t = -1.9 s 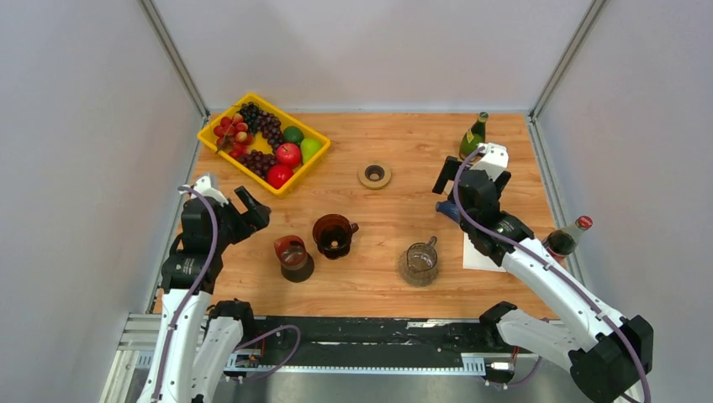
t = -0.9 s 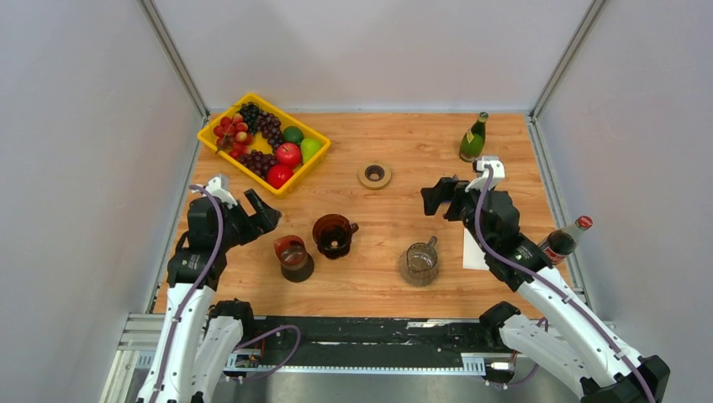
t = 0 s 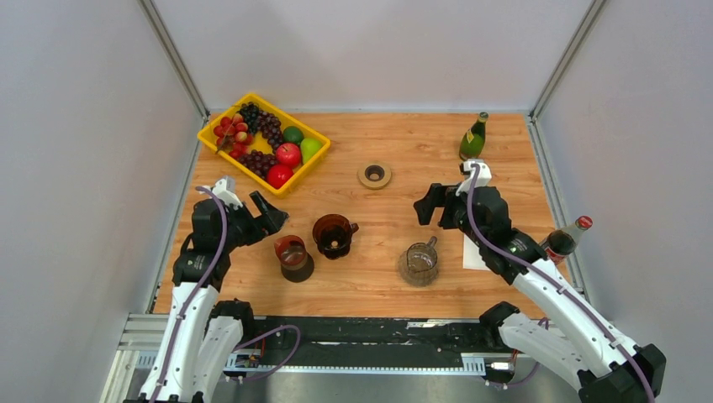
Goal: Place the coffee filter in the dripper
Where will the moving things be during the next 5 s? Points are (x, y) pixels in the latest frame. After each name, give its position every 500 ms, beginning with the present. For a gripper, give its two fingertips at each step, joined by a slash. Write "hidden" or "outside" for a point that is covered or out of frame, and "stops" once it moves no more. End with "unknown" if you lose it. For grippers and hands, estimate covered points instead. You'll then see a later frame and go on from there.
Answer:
wooden ring holder: (374, 175) (374, 175) (374, 175) (374, 175) (374, 175) (375, 174) (345, 183) (296, 225) (290, 237) (287, 245) (285, 245)
robot's left gripper: (262, 226)/(286, 214) (266, 227)/(290, 216) (267, 226)/(291, 215) (267, 226)/(290, 215) (265, 229)/(289, 216) (264, 235)/(288, 222) (250, 227)/(276, 213) (245, 228)/(271, 213) (234, 236)/(260, 217) stops
robot's right gripper: (416, 204)/(446, 203) (397, 196)/(427, 195) (385, 177)/(415, 178) (378, 170)/(403, 171) (382, 174)/(396, 174) (384, 172)/(393, 172) (358, 173)/(368, 171) (305, 218)/(313, 212) (291, 237)/(299, 230) (291, 237)/(299, 230) (286, 238)/(299, 226)

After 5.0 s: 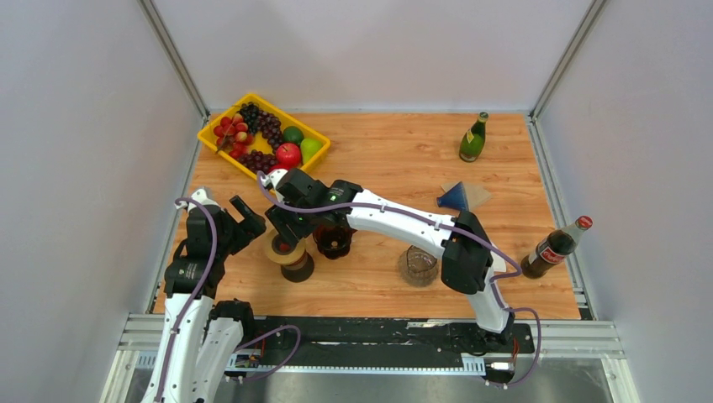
blue ribbed cone dripper: (455, 198) (455, 198) (455, 198) (455, 198) (455, 198) (453, 199) (452, 200) (455, 196) (426, 183) (350, 207) (301, 224)
robot's left gripper: (235, 237)/(262, 219) (245, 236)/(270, 219) (266, 233)/(289, 220) (272, 234)/(293, 221) (251, 229)/(276, 215) (247, 235)/(273, 219) (247, 234)/(273, 220) (247, 234)/(273, 220) (244, 234)/(271, 219) (234, 233)/(262, 216) (232, 235)/(260, 218)
robot's right gripper: (285, 239)/(300, 225) (303, 216)/(331, 197) (390, 182)/(424, 180) (420, 179)/(455, 182) (454, 171)/(486, 180) (442, 180)/(466, 187) (449, 188)/(453, 189) (449, 185)/(452, 186) (412, 173)/(414, 172) (335, 204)/(336, 201) (288, 249)/(287, 245)

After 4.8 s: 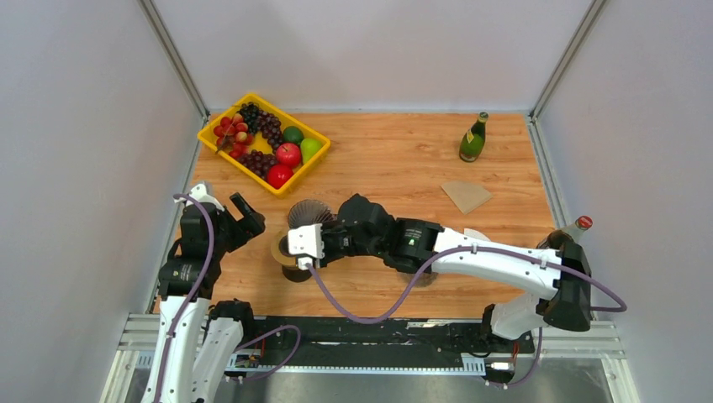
blue ribbed cone dripper: (310, 219) (291, 230) (286, 234) stops
robot's right gripper: (302, 238)/(302, 235) (284, 254)/(283, 250) (282, 254)/(281, 250) (284, 255)/(283, 252) (283, 257)/(282, 253) (284, 259)/(284, 255) (284, 260)/(283, 256) (287, 261)/(286, 258) (285, 258)/(284, 255) (291, 263)/(289, 253) (299, 265)/(295, 250)

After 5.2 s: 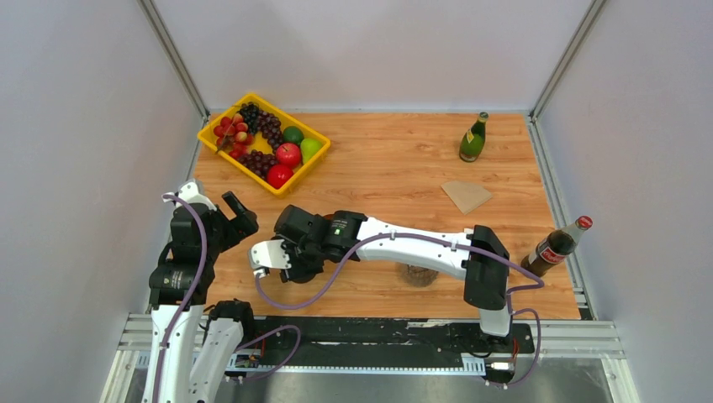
robot's left gripper: (224, 231)/(253, 214) (229, 228)/(259, 213) (249, 229)/(276, 220) (266, 233)/(284, 227) (274, 234)/(284, 231) (279, 233)/(283, 232) (278, 232)/(281, 231) (281, 232)/(284, 230) (284, 232)/(287, 231) stops
robot's right gripper: (303, 266)/(298, 248) (296, 261)/(291, 236) (310, 218)/(319, 196) (304, 233)/(313, 218) (301, 233)/(305, 228) (299, 229)/(301, 227) (299, 226)/(300, 225) (303, 225)/(305, 224) stops

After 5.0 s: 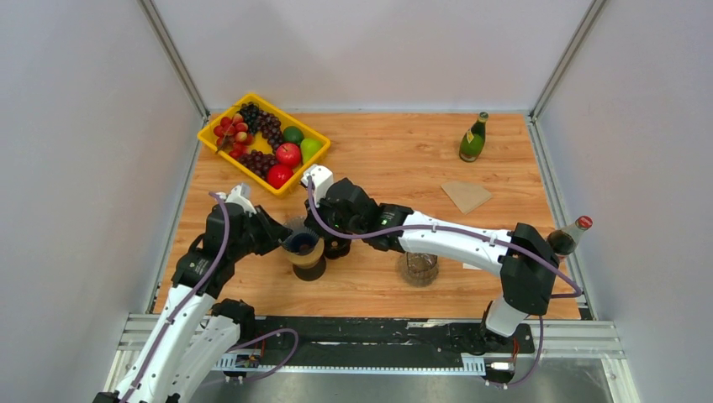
white paper coffee filter: (482, 252) (482, 252) (482, 252) (482, 252) (482, 252) (482, 252) (482, 253) (482, 249) (478, 241) (468, 221) (421, 188)
robot's left gripper: (288, 233)/(291, 231) (287, 235)/(292, 232) (278, 236)/(294, 229) (268, 220)/(295, 210) (260, 207)/(287, 197) (257, 209)/(285, 197) (256, 211)/(284, 200) (254, 212)/(281, 201) (253, 212)/(281, 201) (263, 204)/(290, 197) (330, 182)/(350, 186)
robot's right gripper: (307, 224)/(309, 223) (307, 230)/(310, 226) (305, 238)/(316, 228) (306, 219)/(334, 200) (414, 169)/(448, 172) (458, 224)/(490, 235) (458, 241)/(486, 253) (466, 241)/(482, 248) (467, 235)/(474, 238) (462, 206)/(466, 208) (410, 178)/(413, 179)

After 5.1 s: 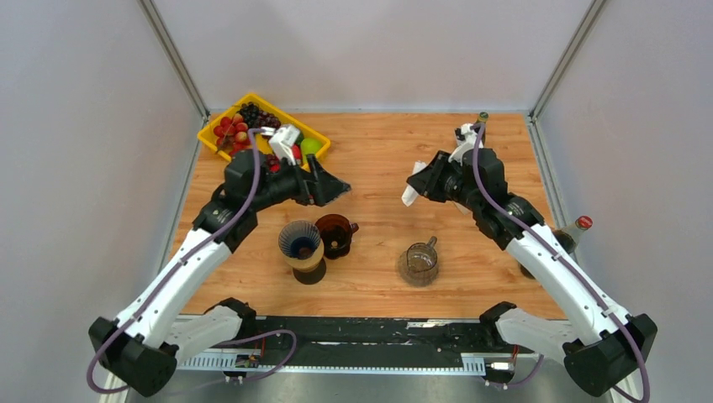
white paper coffee filter: (414, 184) (395, 174) (394, 174) (393, 177) (393, 201) (390, 229) (387, 235) (387, 236) (387, 236) (388, 236) (392, 233)
robot's left gripper: (328, 182)/(349, 185) (371, 192)/(389, 198) (385, 192)/(394, 194) (388, 192)/(390, 192) (382, 210)/(384, 213) (374, 233)/(374, 238) stops
robot's right gripper: (410, 178)/(414, 179) (392, 168)/(395, 169) (388, 169)/(392, 171) (387, 164)/(402, 170) (425, 169)/(458, 165) (401, 217)/(424, 190) (410, 212)/(437, 186) (404, 216)/(428, 190) (405, 220)/(429, 192) (407, 223)/(431, 196) (411, 225)/(436, 200)

